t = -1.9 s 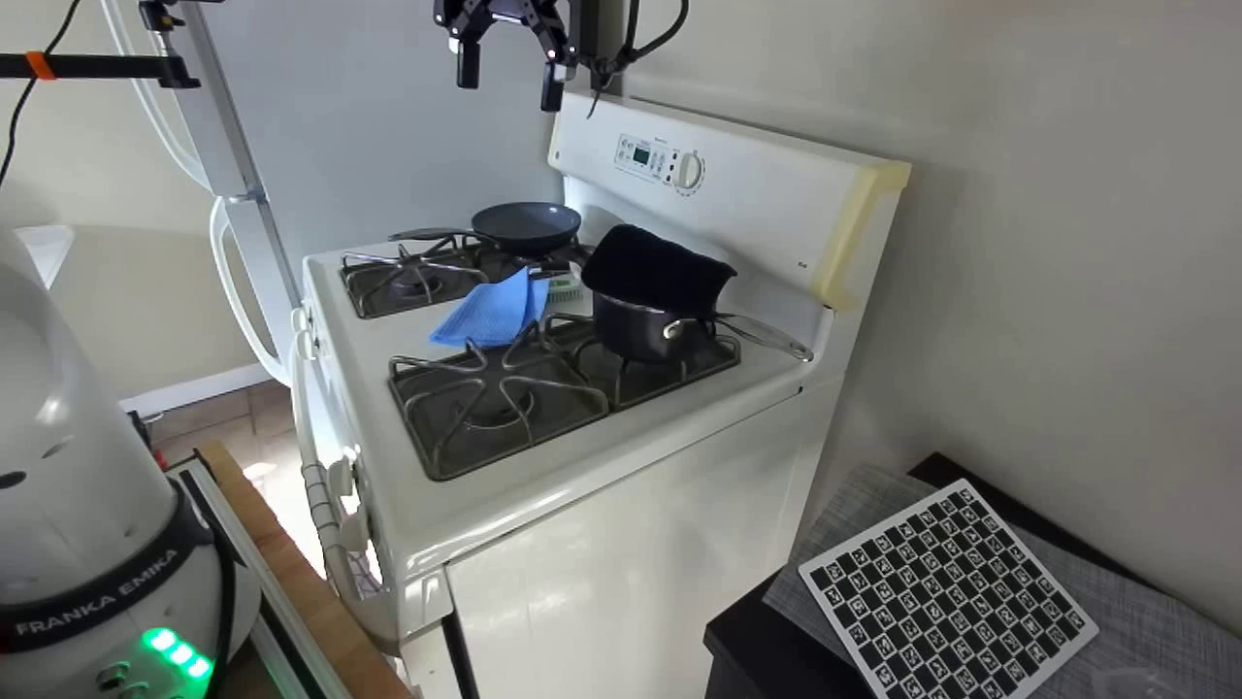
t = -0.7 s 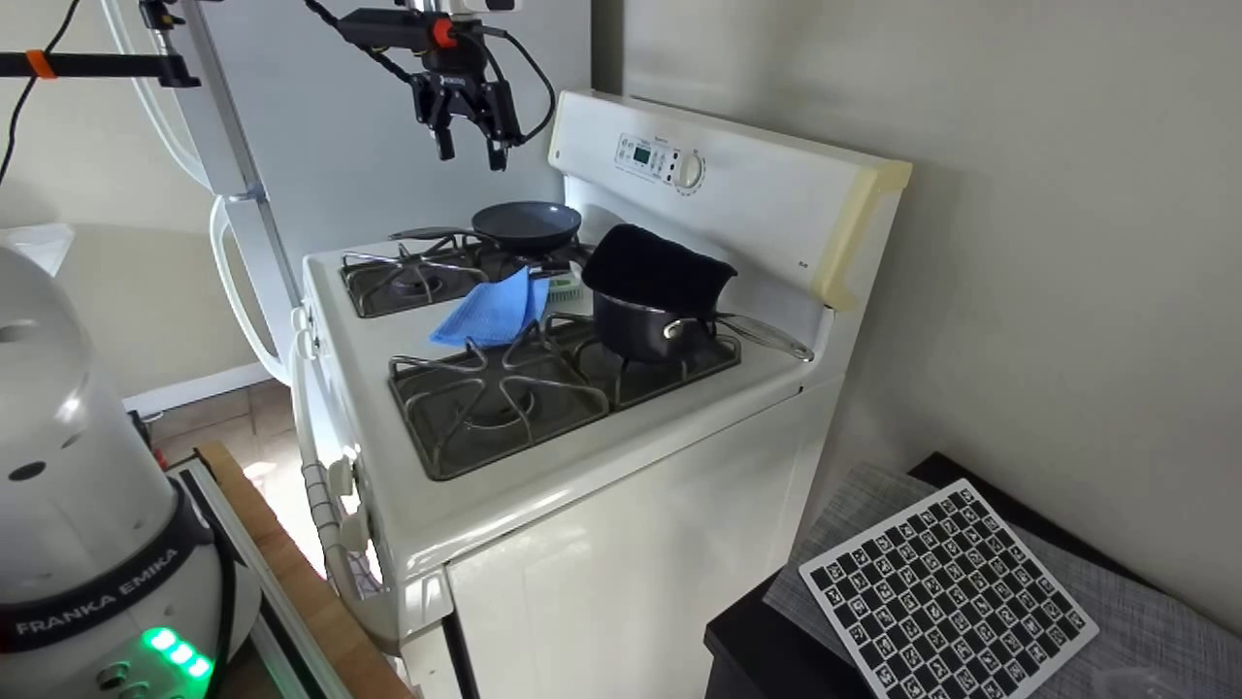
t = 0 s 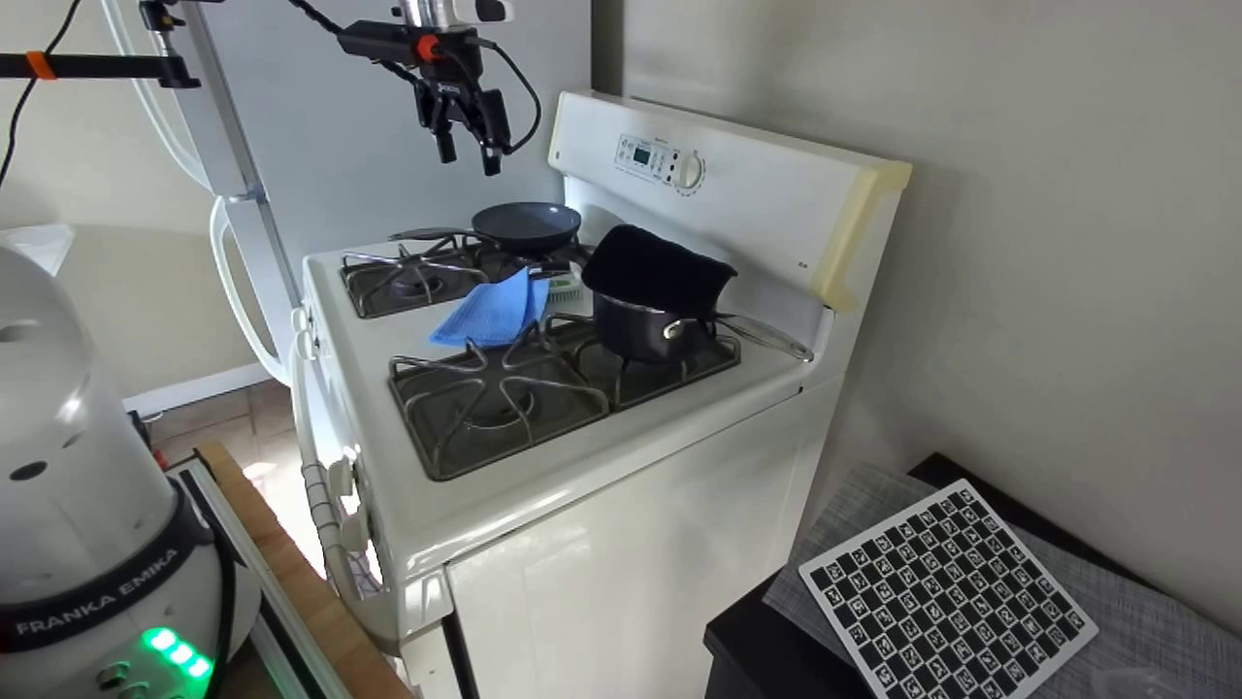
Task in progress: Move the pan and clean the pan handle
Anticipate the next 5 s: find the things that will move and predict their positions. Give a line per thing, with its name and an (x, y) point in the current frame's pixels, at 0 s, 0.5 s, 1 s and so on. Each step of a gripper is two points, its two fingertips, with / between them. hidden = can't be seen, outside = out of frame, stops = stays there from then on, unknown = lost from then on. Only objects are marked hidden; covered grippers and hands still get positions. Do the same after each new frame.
dark frying pan: (514, 229) (514, 229) (514, 229) (514, 229) (514, 229) (517, 228) (517, 227) (504, 227) (490, 227) (478, 229) (466, 232)
gripper: (493, 175)/(452, 164) (478, 208)/(444, 194) (476, 234)/(444, 219) (477, 238)/(449, 224) (477, 242)/(456, 231) (474, 244)/(462, 237) (470, 242)/(464, 239) (462, 241)/(455, 238) (431, 242)/(425, 237) (422, 237)/(417, 233) (412, 241)/(407, 236)

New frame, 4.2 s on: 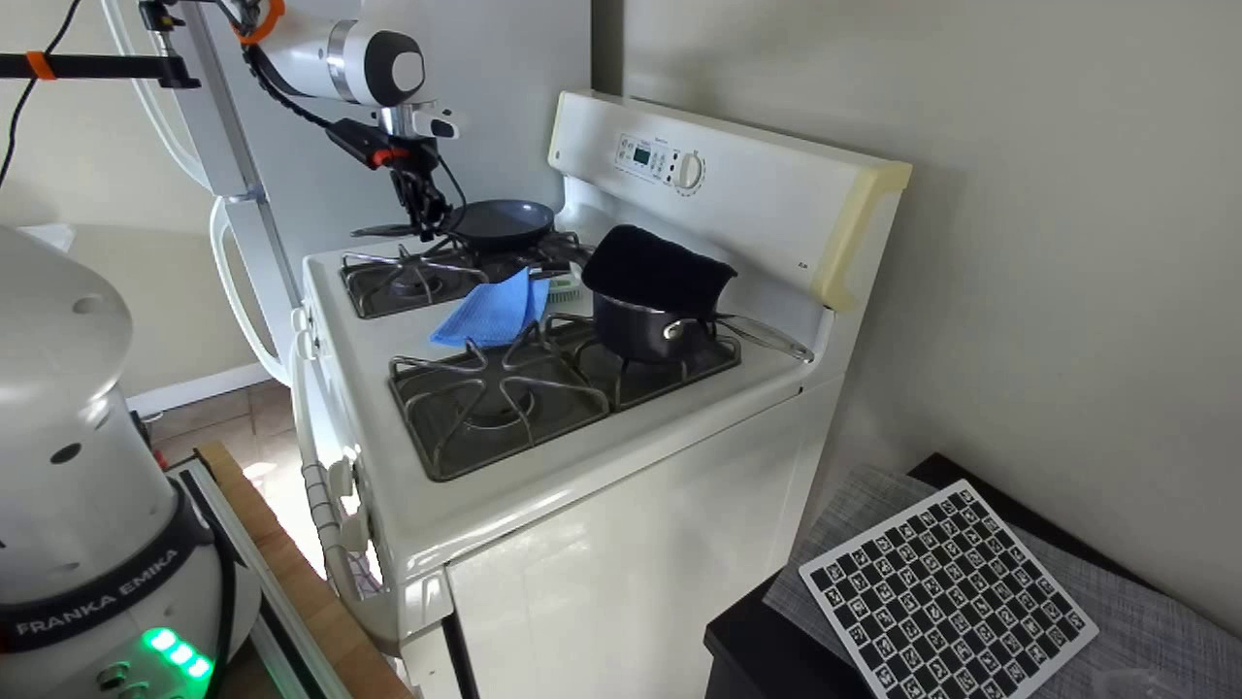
dark frying pan: (485, 227) (473, 230) (462, 233) (453, 235) (449, 235) (437, 238) (421, 241) (412, 241) stops
gripper: (427, 240)/(422, 236) (418, 240)/(413, 235) (402, 242)/(398, 237) (379, 244)/(375, 239) (378, 244)/(374, 239) (362, 247)/(358, 242) (346, 247)/(341, 242) (344, 260)/(336, 255) (342, 261)/(333, 256) (345, 266)/(335, 263) (356, 267)/(345, 264)

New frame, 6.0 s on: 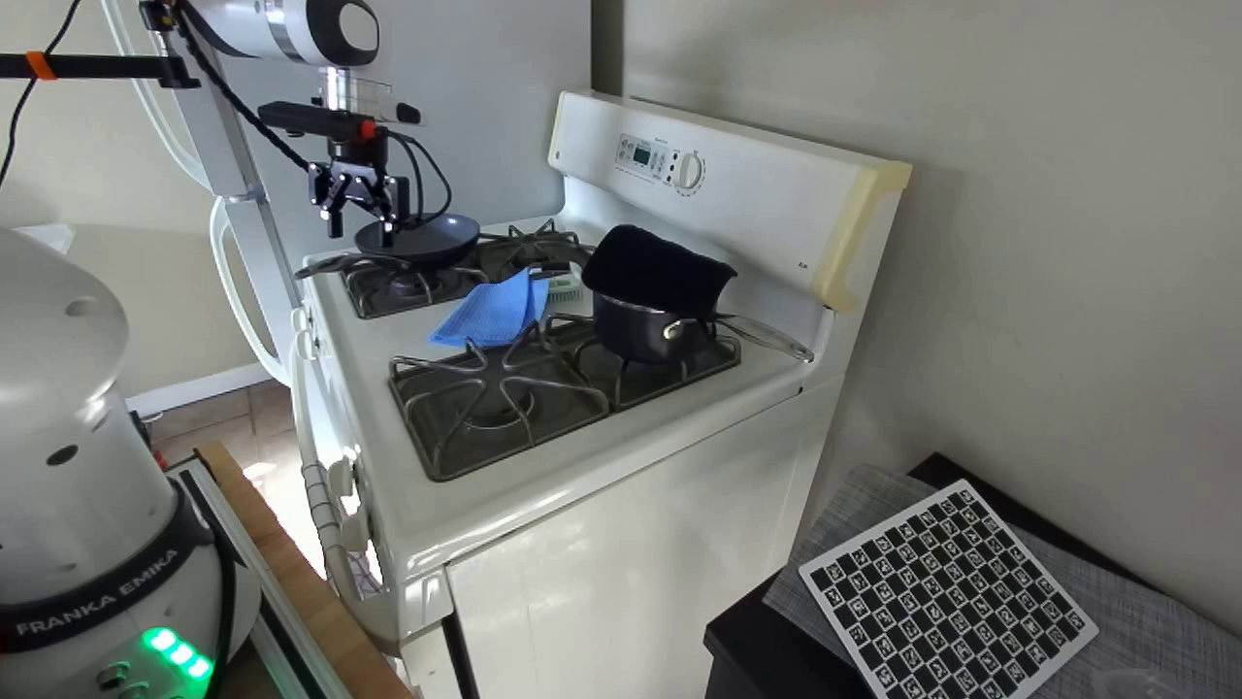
blue cloth: (497, 313) (497, 313) (497, 313) (497, 313) (497, 313) (497, 313) (495, 314) (493, 316) (488, 317) (484, 302) (480, 286)
gripper: (386, 248)/(341, 239) (403, 219)/(352, 217) (420, 208)/(369, 210) (490, 202)/(440, 216) (526, 240)/(476, 250) (527, 268)/(479, 272) (520, 298)/(474, 294) (518, 313)/(472, 306) (513, 324)/(467, 316) (503, 321)/(481, 317) (483, 302)/(483, 302)

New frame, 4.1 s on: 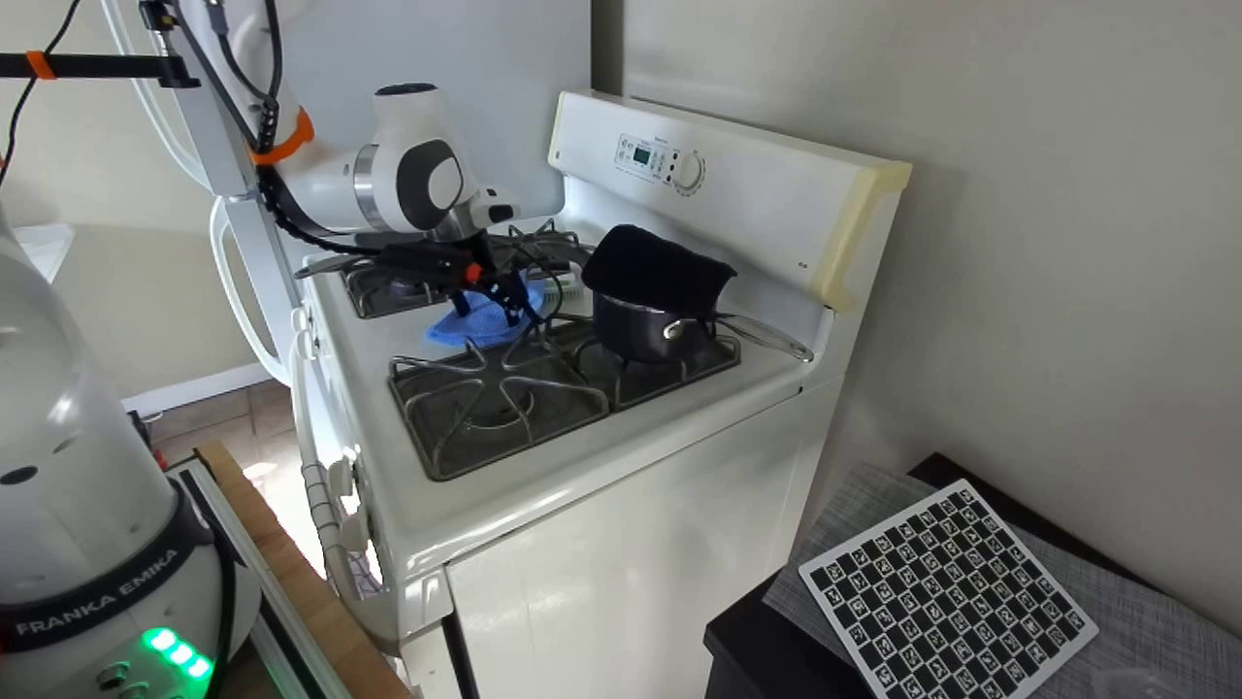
blue cloth: (487, 317) (483, 300) (480, 284) (452, 259) (420, 232) (389, 208) (378, 220) (367, 231) (357, 240) (348, 242) (328, 239)
gripper: (512, 324)/(467, 316) (502, 321)/(484, 317) (482, 296)/(482, 296) (459, 237)/(459, 237) (399, 217)/(399, 217) (396, 218)/(396, 218) (384, 227)/(384, 227) (373, 242)/(373, 242) (359, 252)/(359, 252) (345, 255)/(345, 255) (327, 253)/(327, 253)

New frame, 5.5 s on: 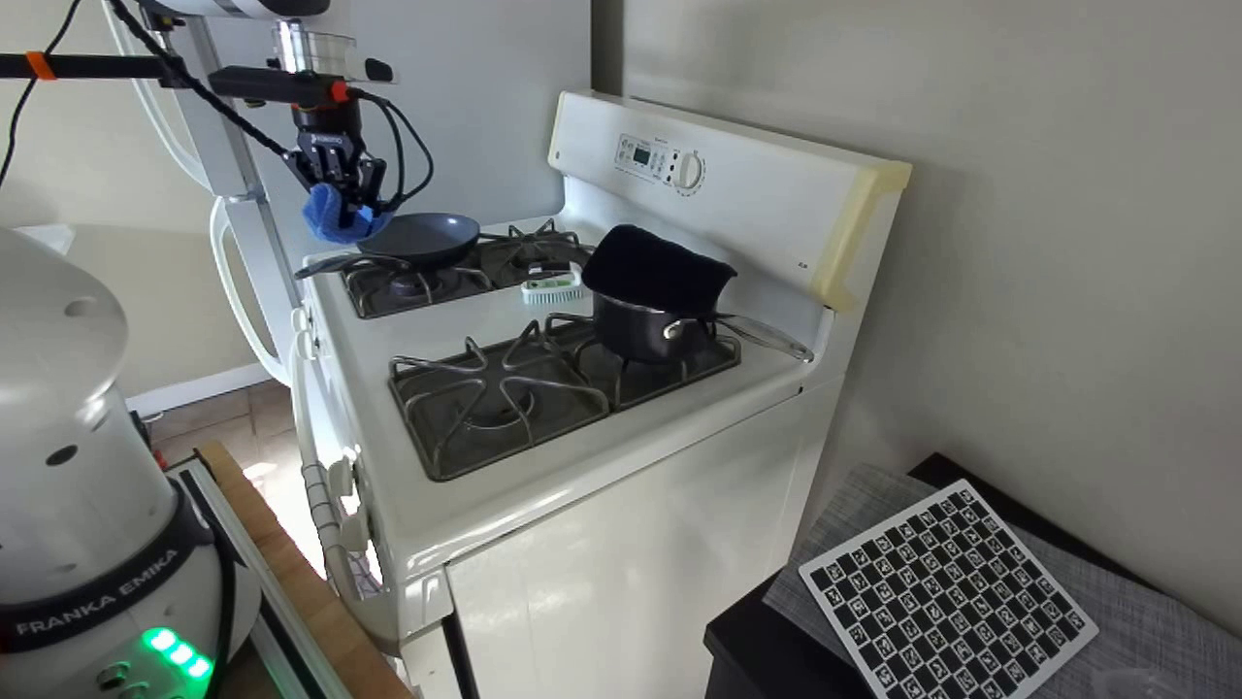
blue cloth: (342, 216) (370, 223) (384, 239) (371, 240) (345, 232) (316, 215) (346, 208) (374, 208) (378, 231) (364, 241) (341, 234)
gripper: (347, 229)/(347, 229) (382, 229)/(382, 229) (387, 245)/(387, 245) (377, 249)/(377, 249) (342, 248)/(342, 248) (316, 234)/(316, 234) (348, 196)/(348, 196) (379, 215)/(379, 215) (380, 236)/(380, 236) (367, 251)/(367, 251) (340, 250)/(340, 250)

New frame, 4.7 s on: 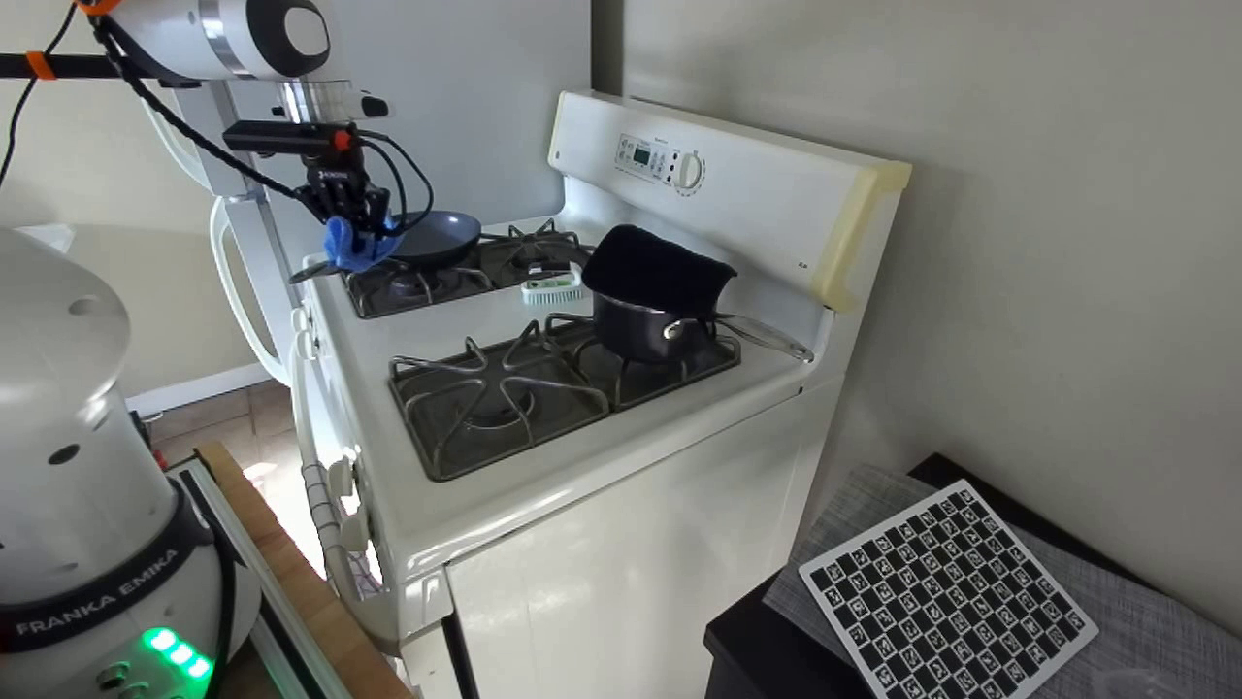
blue cloth: (359, 245) (332, 228) (304, 212) (354, 207) (413, 212) (450, 271) (467, 285) (471, 290) (468, 295) (458, 315) (458, 315)
gripper: (359, 252)/(359, 252) (330, 251)/(330, 251) (302, 233)/(302, 233) (353, 196)/(353, 196) (425, 225)/(425, 225) (460, 278)/(460, 278) (476, 293)/(476, 293) (479, 309)/(471, 303) (486, 303)/(465, 289) (490, 299)/(464, 281) (487, 264)/(461, 247)

